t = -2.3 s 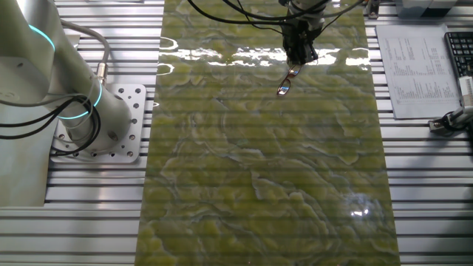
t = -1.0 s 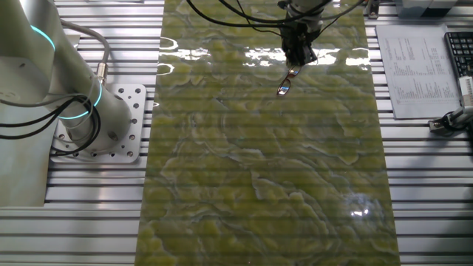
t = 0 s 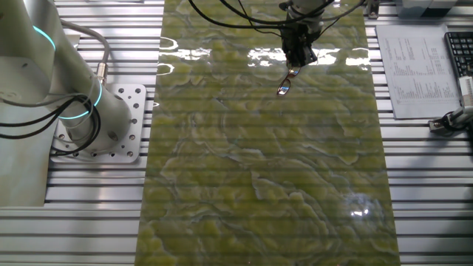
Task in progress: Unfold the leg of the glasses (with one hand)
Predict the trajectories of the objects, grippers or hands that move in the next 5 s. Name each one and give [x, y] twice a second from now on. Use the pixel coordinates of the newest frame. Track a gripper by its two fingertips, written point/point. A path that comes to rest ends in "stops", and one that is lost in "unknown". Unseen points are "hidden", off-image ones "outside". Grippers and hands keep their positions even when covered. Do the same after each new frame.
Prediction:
gripper: [291, 67]/[291, 67] [291, 67]/[291, 67] [292, 70]/[292, 70] [292, 73]/[292, 73] [292, 73]/[292, 73] [293, 73]/[294, 73] stops

